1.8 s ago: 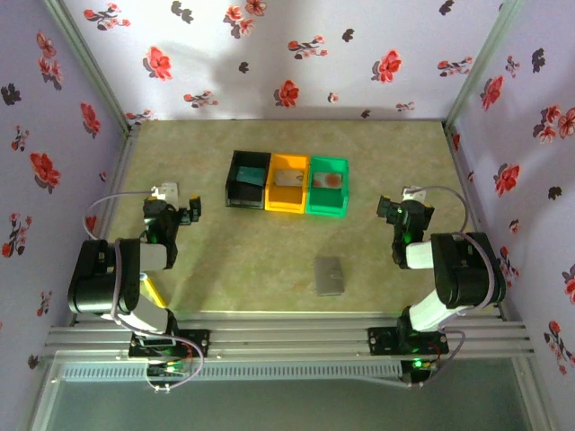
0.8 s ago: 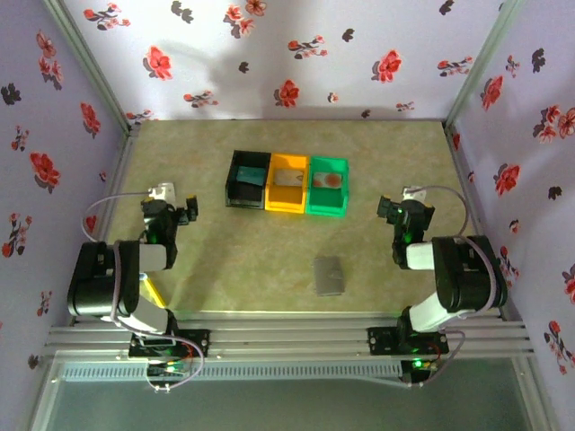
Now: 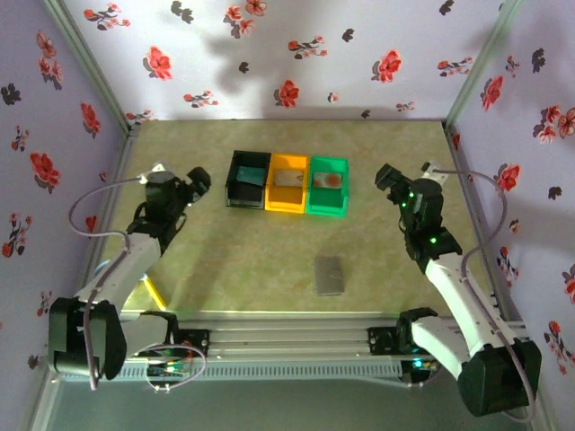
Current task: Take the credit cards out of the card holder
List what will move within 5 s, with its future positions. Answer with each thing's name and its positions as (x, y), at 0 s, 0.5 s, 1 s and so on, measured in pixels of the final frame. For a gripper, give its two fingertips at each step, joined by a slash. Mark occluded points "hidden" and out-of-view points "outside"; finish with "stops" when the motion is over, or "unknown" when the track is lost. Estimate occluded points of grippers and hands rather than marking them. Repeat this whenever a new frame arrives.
robot's left gripper: (177, 192)/(200, 173) (219, 212)/(248, 202) (223, 223)/(253, 214) (228, 230)/(257, 221) (233, 234)/(262, 225) (236, 238)/(265, 230) stops
robot's right gripper: (390, 167)/(417, 184) (348, 209)/(380, 214) (332, 232)/(362, 232) (328, 242)/(353, 240) (325, 253)/(345, 251) (327, 267)/(345, 266) (328, 270)/(343, 270) (331, 273)/(347, 272) (330, 272)/(346, 271) (329, 278)/(343, 277) (331, 277)/(338, 277)

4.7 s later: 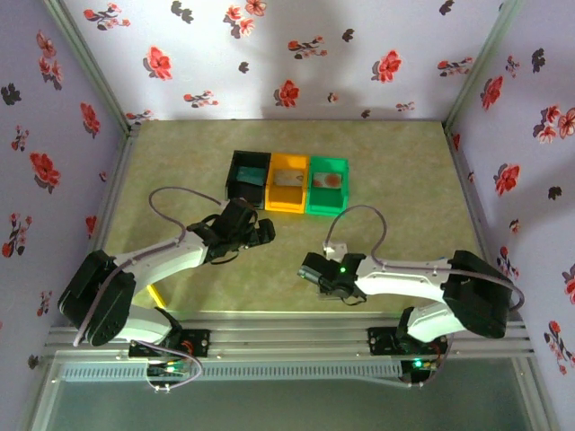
grey card holder: (330, 279) (328, 279) (306, 272) (293, 267) (285, 263) (277, 260) (273, 261) (275, 261) (272, 262) (267, 262) (259, 261)
robot's right gripper: (329, 279)/(341, 278) (333, 277)/(337, 277) (314, 270)/(316, 270) (304, 259)/(304, 259) (298, 249)/(299, 249) (293, 247)/(293, 247) (290, 247)/(290, 247) (303, 253)/(304, 253) (297, 252)/(297, 252) (283, 248)/(283, 248) (282, 250)/(282, 250)

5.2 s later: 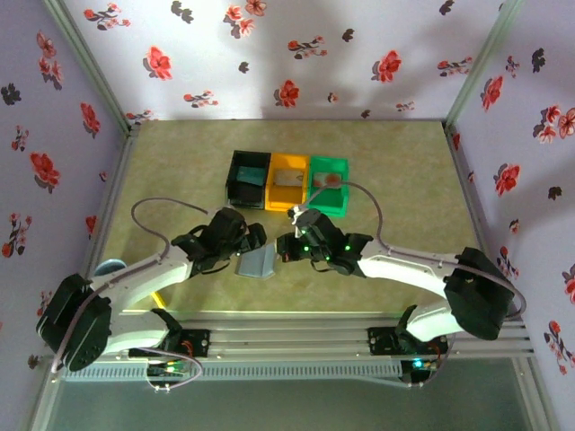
grey card holder: (257, 260) (259, 261) (260, 262) (266, 263) stops
robot's left gripper: (231, 244)/(259, 233) (229, 248)/(257, 237) (232, 251)/(260, 239) (232, 255)/(259, 244) (225, 265)/(253, 255) (219, 271)/(248, 263) (218, 274)/(247, 267) stops
robot's right gripper: (278, 244)/(279, 244) (275, 242)/(276, 242) (276, 244)/(277, 244) (292, 252)/(294, 252) (286, 252)/(297, 251) (267, 251)/(274, 252) (267, 252)/(274, 254) (266, 258)/(273, 259) stops

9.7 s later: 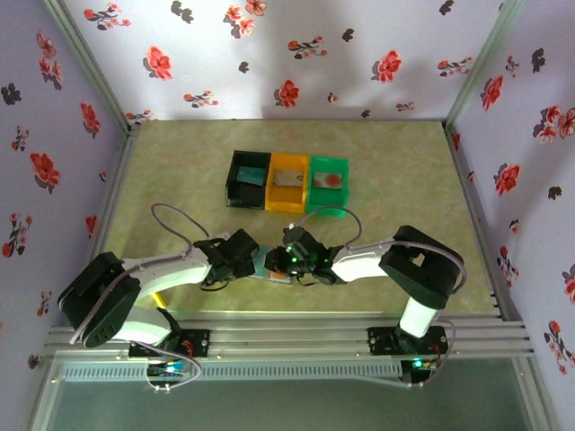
robot's left gripper: (219, 277)/(246, 269) (219, 277)/(246, 269) (228, 272)/(255, 261) (216, 265)/(246, 256) (212, 268)/(242, 263) (209, 270)/(239, 265) (212, 273)/(242, 268) stops

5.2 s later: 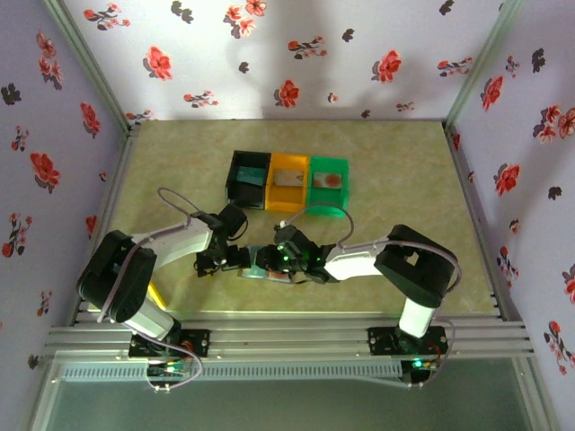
teal credit card: (259, 261) (260, 260) (261, 260) (262, 260) (264, 260) (265, 260) (266, 260) (269, 260) (272, 259) (280, 256) (287, 252)
robot's left gripper: (213, 276)/(243, 270) (213, 276)/(243, 270) (213, 276)/(243, 270) (213, 276)/(243, 270) (213, 276)/(243, 270) (213, 276)/(243, 270) (213, 276)/(243, 270) (213, 276)/(243, 271) (213, 276)/(243, 271) (213, 276)/(243, 270) (224, 252)/(254, 245)
robot's right gripper: (257, 259)/(262, 261) (258, 259)/(264, 261) (260, 259)/(264, 260) (262, 259)/(265, 260) (262, 258)/(265, 259) (263, 259)/(267, 259) (265, 259)/(267, 259) (267, 260)/(269, 260) (271, 259)/(271, 259) (279, 256)/(280, 256) (292, 248)/(293, 248)

